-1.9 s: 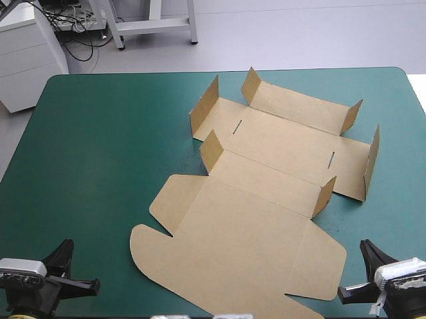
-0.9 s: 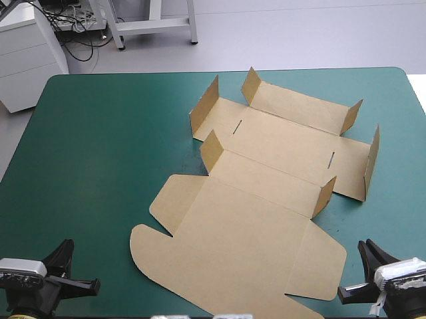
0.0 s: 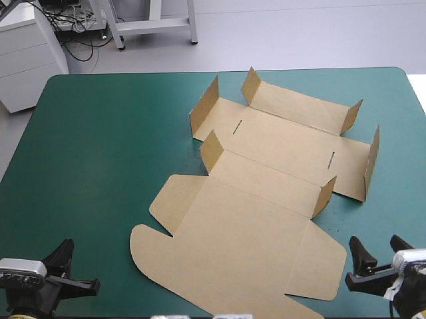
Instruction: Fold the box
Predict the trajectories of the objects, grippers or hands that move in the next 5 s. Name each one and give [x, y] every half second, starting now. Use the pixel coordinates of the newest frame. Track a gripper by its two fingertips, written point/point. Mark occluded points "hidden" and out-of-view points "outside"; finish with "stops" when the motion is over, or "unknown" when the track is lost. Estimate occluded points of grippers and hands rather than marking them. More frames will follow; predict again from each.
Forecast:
brown cardboard box: [260, 196] [260, 196] [260, 196] [260, 197] [260, 197] [262, 191] [246, 194] [236, 204] [234, 207] [232, 207] [230, 207]
right gripper: [353, 237]/[395, 236] [351, 191]/[384, 201] [329, 183]/[352, 193] [327, 190]/[343, 196] [325, 196]/[333, 199] [319, 169]/[323, 169] [281, 148]/[285, 146] [245, 143]/[247, 140] [234, 141]/[236, 135] [231, 139]/[233, 130] [227, 138]/[230, 125]

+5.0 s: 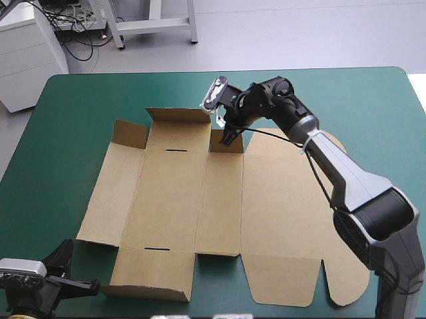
brown cardboard box: [230, 207] [230, 207] [230, 207] [230, 207] [230, 207] [230, 207] [230, 207] [234, 207] [244, 205] [246, 205] [248, 205]
left gripper: [67, 240]/[72, 241] [66, 238]/[72, 239] [53, 237]/[83, 239] [41, 229]/[79, 231] [43, 185]/[77, 186] [86, 196]/[95, 194] [85, 210]/[106, 206] [113, 210]/[121, 207] [133, 209]/[136, 207] [141, 204]/[145, 201] [137, 212]/[140, 210]
right gripper: [227, 138]/[230, 124] [272, 132]/[277, 121] [316, 178]/[326, 172] [352, 225]/[360, 222] [362, 238]/[367, 235] stops

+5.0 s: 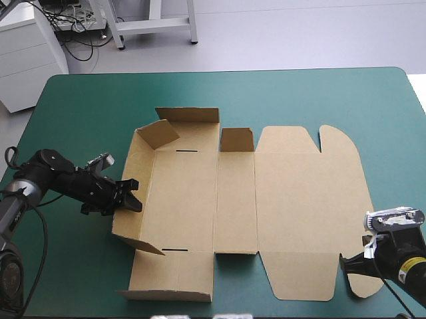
brown cardboard box: [248, 205] [247, 204] [223, 206] [230, 212] [235, 217] [236, 222] [235, 224] [235, 225] [234, 225] stops
left gripper: [138, 212]/[141, 210] [130, 209]/[133, 208] [114, 175]/[117, 175] [159, 140]/[160, 139] [191, 124]/[191, 121] [194, 142]/[194, 139] [193, 149]/[193, 146] [192, 154]/[192, 151] stops
right gripper: [365, 239]/[369, 237] [364, 239]/[369, 237] [365, 242]/[370, 240] [367, 246]/[371, 244] [368, 249]/[373, 247] [364, 244]/[369, 243] [352, 233]/[358, 232] [342, 201]/[347, 200] [334, 143]/[339, 142] [326, 122]/[332, 122] [320, 123]/[326, 123]

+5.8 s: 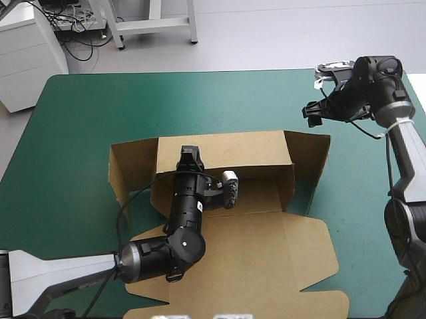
left gripper: [189, 154]/[189, 150] [190, 154]/[190, 151] [190, 154]/[190, 151] [191, 154]/[191, 151] [192, 154]/[192, 151] [192, 154]/[192, 151] [192, 154]/[192, 151] [192, 154]/[192, 151] [189, 154]/[189, 150] [190, 154]/[190, 148] [205, 166]/[207, 147]
right gripper: [310, 126]/[315, 125] [322, 139]/[326, 140] [329, 153]/[333, 154] [320, 166]/[324, 168] [303, 182]/[307, 187] [292, 190]/[296, 195] [284, 187]/[287, 193] [273, 187]/[277, 192] [276, 175]/[286, 171] [280, 171]/[285, 168] [283, 164]/[287, 161]

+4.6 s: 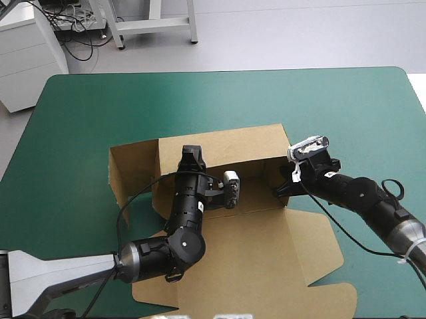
brown cardboard box: [228, 221] [237, 217] [241, 207] [234, 198] [234, 202] [234, 206] [230, 196] [230, 192] [243, 217] [243, 228] [247, 225]
left gripper: [190, 154]/[190, 148] [207, 167]/[209, 148] [220, 182]/[223, 163] [200, 181]/[205, 165] [128, 152]/[135, 138] [56, 123]/[65, 111] [66, 146]/[72, 130] [72, 159]/[77, 141] [73, 157]/[78, 140] stops
right gripper: [280, 170]/[285, 167] [283, 162]/[288, 160] [282, 145]/[287, 143] [276, 135]/[280, 132] [274, 139]/[279, 136] [272, 143]/[277, 140] [280, 128]/[284, 126] [290, 120]/[295, 118] [299, 149]/[303, 148] [297, 168]/[302, 167] [292, 160]/[298, 159]

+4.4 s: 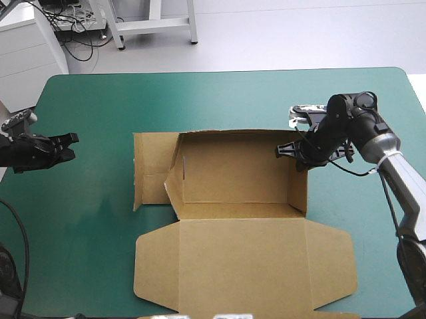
brown cardboard box: [242, 229] [246, 226] [250, 223] [251, 223] [251, 223] [251, 223] [252, 221] [258, 211] [263, 202] [261, 190] [242, 183]
left gripper: [74, 156]/[78, 138] [75, 156]/[78, 138] [75, 156]/[79, 138] [76, 156]/[79, 139] [77, 157]/[80, 140] [78, 157]/[80, 140] [79, 157]/[81, 141] [81, 156]/[81, 140] [82, 156]/[82, 140] [84, 157]/[84, 142] [106, 160]/[104, 152]
right gripper: [298, 169]/[303, 169] [293, 162]/[299, 161] [288, 151]/[298, 150] [283, 128]/[311, 126] [293, 116]/[318, 113] [286, 135]/[314, 132] [285, 148]/[313, 145] [301, 142]/[319, 140] [317, 136]/[325, 135] [337, 124]/[342, 122] [318, 121]/[324, 120]

